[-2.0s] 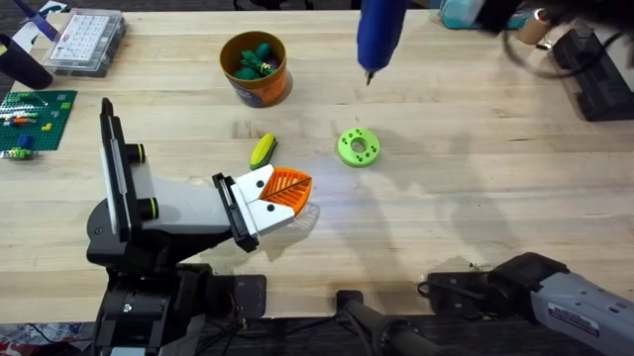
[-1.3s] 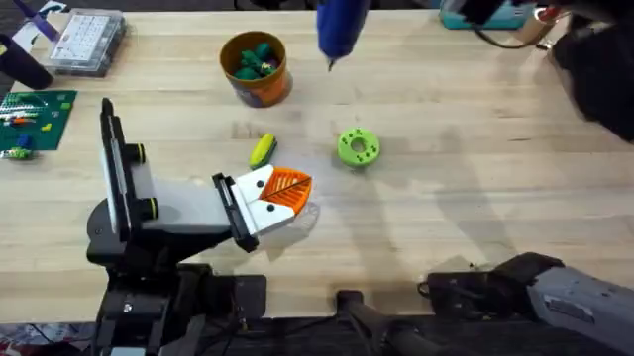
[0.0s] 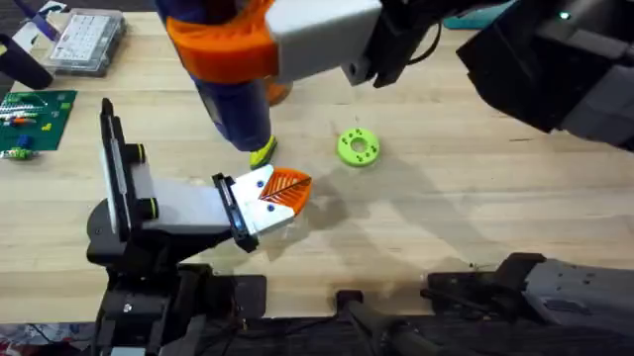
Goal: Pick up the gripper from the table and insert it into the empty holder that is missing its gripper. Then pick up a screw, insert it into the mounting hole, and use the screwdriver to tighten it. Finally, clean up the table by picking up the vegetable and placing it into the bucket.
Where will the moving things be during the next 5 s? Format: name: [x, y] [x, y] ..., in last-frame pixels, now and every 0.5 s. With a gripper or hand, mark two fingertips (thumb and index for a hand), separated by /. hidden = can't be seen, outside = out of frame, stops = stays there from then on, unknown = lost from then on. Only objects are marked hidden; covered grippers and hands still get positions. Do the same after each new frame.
blue electric screwdriver: [211, 54] [200, 55] [188, 55] [186, 56] [189, 60] [196, 70] [201, 77] [203, 84] [205, 89] stops
right gripper: [167, 23]/[188, 0] [160, 41]/[180, 7] [152, 59]/[171, 14] [153, 65]/[168, 18] [160, 73]/[172, 27] [175, 89]/[184, 44] [182, 97]/[190, 55] [190, 107]/[195, 65] [191, 111]/[197, 70] stops

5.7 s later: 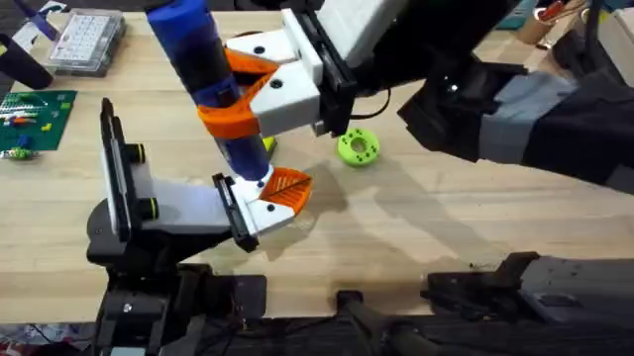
blue electric screwdriver: [210, 88] [212, 91] [212, 92] [213, 93] [215, 96] [211, 88] [262, 72] [326, 53] [379, 52] [415, 77] [451, 101]
right gripper: [197, 107]/[202, 67] [199, 110]/[204, 71] [199, 110]/[204, 71] [200, 111]/[205, 73] [203, 113]/[208, 75] [198, 107]/[204, 67] [243, 85]/[253, 49] [300, 60]/[315, 30] [350, 55]/[366, 30] [389, 83]/[400, 59] [427, 110]/[434, 89]

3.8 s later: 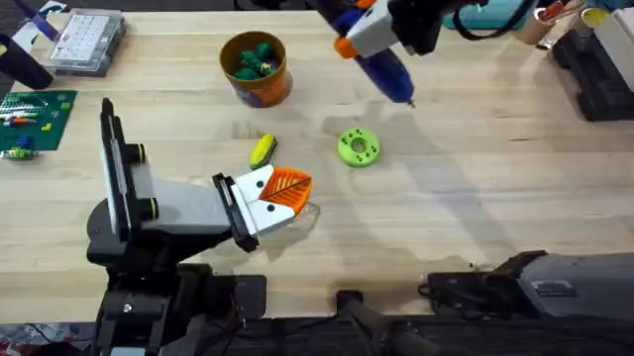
blue electric screwdriver: [365, 43] [401, 67] [437, 91] [464, 111] stops
left gripper: [310, 176]/[312, 179] [310, 176]/[312, 179] [310, 176]/[312, 179] [310, 176]/[312, 179] [310, 176]/[312, 179] [309, 175]/[313, 182] [285, 140]/[315, 175] [236, 116]/[287, 133] [196, 119]/[261, 124] [200, 131]/[266, 141] [215, 144]/[279, 162]
right gripper: [335, 44]/[353, 18] [373, 72]/[387, 47] [412, 99]/[421, 77] [442, 121]/[447, 101] [436, 119]/[444, 96] [424, 106]/[437, 79] [435, 43]/[464, 25] [452, 44]/[502, 36] [449, 87]/[514, 86] [450, 107]/[517, 107] [453, 119]/[520, 119]

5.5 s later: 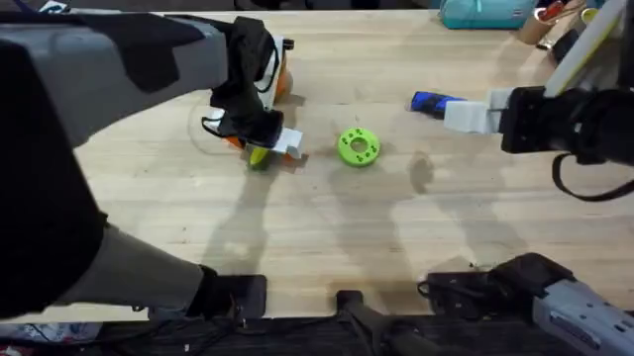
yellow and green toy corn: [263, 152] [262, 152] [261, 152] [261, 144] [239, 88] [243, 71] [255, 67] [267, 62] stops
left gripper: [232, 144]/[289, 159] [243, 149]/[277, 158] [247, 151]/[272, 157] [248, 142]/[272, 148] [229, 86]/[253, 91] [223, 66]/[255, 71] [222, 57]/[264, 63] [220, 49]/[273, 55] [214, 60]/[271, 69] [206, 75]/[267, 88] [198, 91]/[263, 107]

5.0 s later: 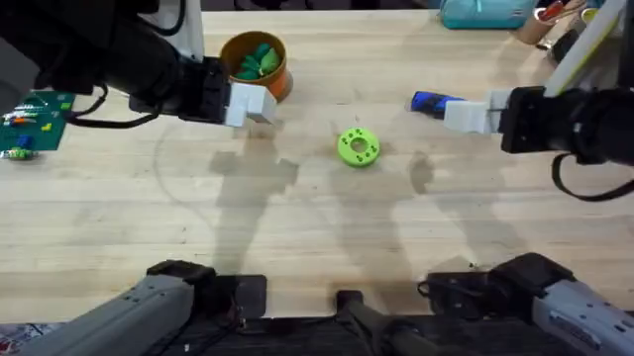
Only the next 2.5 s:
blue electric screwdriver: [460, 110] [460, 110] [460, 110] [458, 111] [431, 154] [406, 196]
left gripper: [198, 91]/[263, 107] [193, 102]/[261, 113] [185, 109]/[258, 116] [182, 109]/[249, 112] [180, 107]/[240, 109] [177, 108]/[235, 109]
right gripper: [453, 119]/[520, 119] [454, 118]/[521, 118] [458, 112]/[520, 111] [461, 110]/[519, 109] [465, 112]/[519, 111] [468, 114]/[519, 112]
human hand: outside outside [435, 132]/[459, 119] [436, 117]/[462, 106] [410, 152]/[443, 144] [383, 197]/[422, 191]

